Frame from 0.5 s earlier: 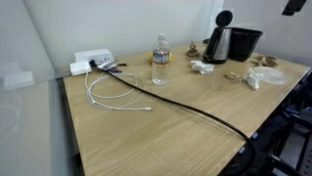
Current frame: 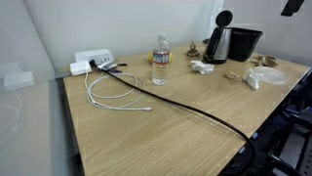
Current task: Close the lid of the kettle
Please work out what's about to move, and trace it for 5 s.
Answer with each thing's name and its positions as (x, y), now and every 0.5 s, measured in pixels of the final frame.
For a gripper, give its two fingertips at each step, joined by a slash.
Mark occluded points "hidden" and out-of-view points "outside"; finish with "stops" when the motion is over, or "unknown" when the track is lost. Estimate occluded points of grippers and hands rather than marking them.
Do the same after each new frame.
gripper: (284, 15)/(288, 12) (257, 10)/(246, 7) outside outside outside outside (228, 2)/(221, 1) (225, 5)/(224, 5) (227, 11)/(227, 11) (226, 13)/(226, 13) (226, 14)/(226, 14)

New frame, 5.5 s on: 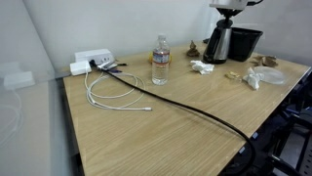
gripper: (227, 21)/(226, 21) (227, 25)/(227, 25) (228, 25)/(227, 25) (228, 13)/(228, 13) (234, 4)/(233, 4) (236, 7)/(236, 7) (240, 9)/(237, 8) (244, 10)/(234, 7) stops

